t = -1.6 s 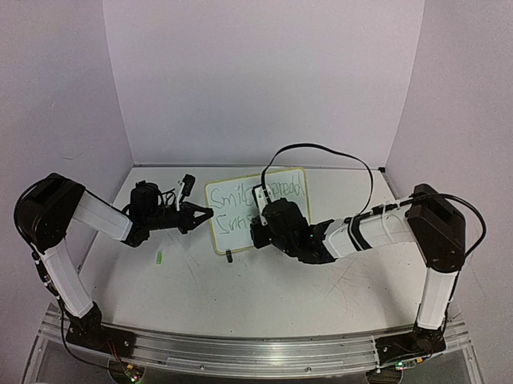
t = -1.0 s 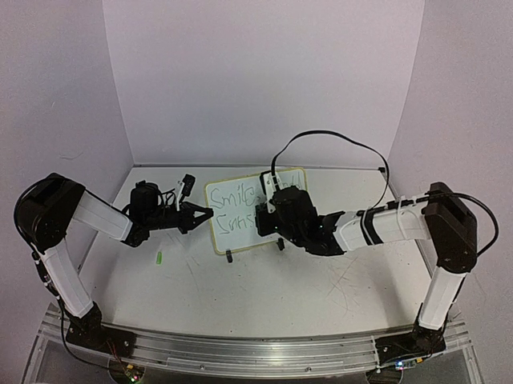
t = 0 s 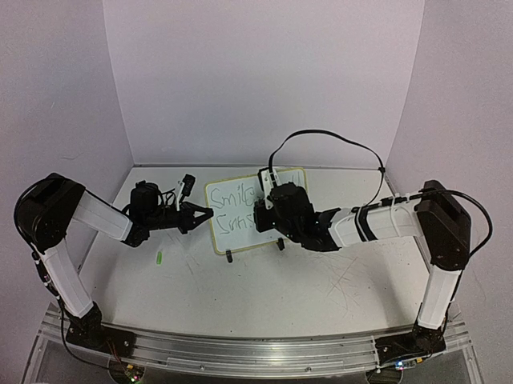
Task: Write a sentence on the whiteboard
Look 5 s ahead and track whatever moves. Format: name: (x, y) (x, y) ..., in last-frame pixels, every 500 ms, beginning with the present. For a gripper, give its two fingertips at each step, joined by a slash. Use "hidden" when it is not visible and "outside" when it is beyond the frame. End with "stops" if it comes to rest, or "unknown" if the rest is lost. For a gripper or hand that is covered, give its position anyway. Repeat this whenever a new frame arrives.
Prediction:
white marker pen: (263, 209) (263, 210) (264, 212) (266, 216) (270, 217) (275, 208) (273, 206) (271, 208) (274, 211) (272, 214) (270, 219)
right gripper: (256, 208)/(259, 210) (256, 210)/(259, 212) (256, 212)/(260, 213) (259, 216)/(262, 218) (263, 217)/(266, 218) (268, 206)/(271, 208) (266, 204)/(269, 206) (264, 207)/(267, 208) (266, 209)/(270, 211) (265, 213)/(268, 214) (263, 218)/(266, 220)

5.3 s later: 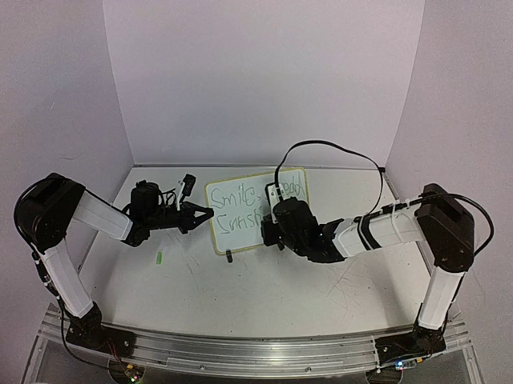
white marker pen: (269, 222) (269, 214) (269, 210) (274, 219) (276, 215) (277, 211) (277, 210) (277, 214) (275, 209) (283, 205) (286, 214)
right gripper: (262, 222)/(265, 223) (262, 213)/(265, 214) (262, 209)/(265, 210) (267, 219)/(270, 221) (269, 214)/(272, 215) (269, 210)/(273, 212) (269, 209)/(273, 211) (269, 213)/(273, 215) (268, 209)/(271, 210) (276, 205)/(279, 207) (279, 214)/(282, 216)

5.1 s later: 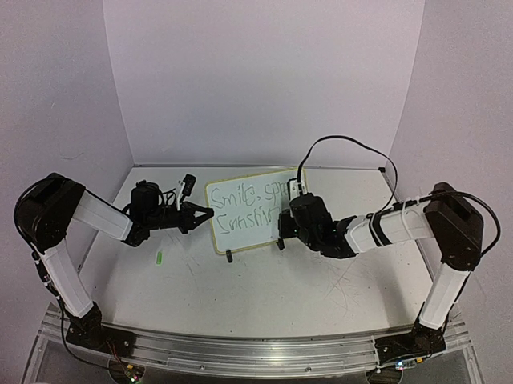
white marker pen: (287, 216) (291, 212) (294, 208) (293, 210) (291, 209) (293, 206) (290, 205) (292, 212) (298, 212) (303, 209) (318, 199)
right gripper: (280, 216)/(283, 218) (284, 211)/(287, 213) (286, 207)/(290, 209) (285, 210)/(289, 212) (284, 208)/(287, 210) (285, 205)/(289, 206) (283, 205)/(286, 206) (285, 212)/(288, 214) (291, 212)/(294, 213) (296, 209)/(299, 210) (310, 198)/(312, 201)

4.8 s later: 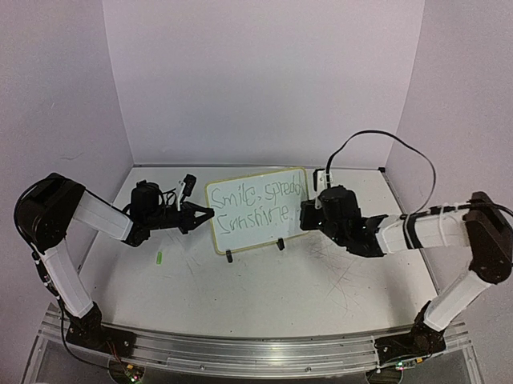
white marker pen: (309, 205) (331, 190) (336, 193) (338, 196) (339, 197) (333, 193) (299, 183) (271, 206) (268, 209) (268, 205) (266, 209)
green marker cap: (159, 258) (159, 258) (159, 258) (159, 258) (159, 258) hidden (224, 238) (240, 233) stops
left gripper: (213, 210)/(213, 214) (211, 215)/(212, 220) (185, 224)/(187, 229) (166, 237)/(169, 240) (156, 257)/(163, 256) (158, 260)/(163, 259) (216, 241)/(218, 245) (240, 232)/(242, 237) (244, 231)/(245, 235) stops
right gripper: (301, 205)/(305, 206) (322, 188)/(324, 194) (327, 192)/(329, 197) (329, 195)/(331, 200) (330, 195)/(331, 201) (325, 192)/(326, 197) (287, 186)/(288, 191) (258, 212)/(259, 217) (254, 216)/(256, 220) (255, 211)/(256, 215) (252, 215)/(254, 219)

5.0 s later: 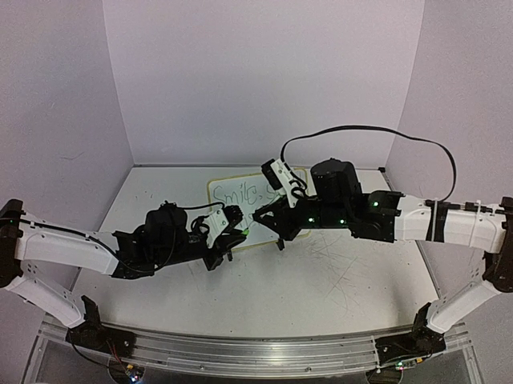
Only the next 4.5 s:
white marker pen: (266, 209) (265, 211) (263, 214) (257, 217) (251, 220) (248, 213) (246, 205) (257, 218) (283, 249) (306, 274)
green marker cap: (244, 234) (243, 236) (242, 238) (239, 240) (236, 242) (235, 235) (234, 227) (245, 240) hidden hidden
left gripper: (244, 233)/(246, 238) (243, 235)/(245, 240) (242, 237)/(244, 242) (239, 239)/(241, 244) (236, 242)/(238, 246) (235, 235)/(237, 239) (234, 227)/(237, 232) (244, 240)/(247, 244) (269, 265)/(272, 270) (296, 281)/(299, 285)
right gripper: (252, 214)/(254, 219) (251, 218)/(253, 222) (250, 221)/(252, 226) (244, 226)/(246, 230) (238, 230)/(240, 234) (261, 206)/(263, 210) (283, 182)/(285, 186) (315, 159)/(315, 164) (336, 153)/(334, 158) (342, 157)/(339, 163)

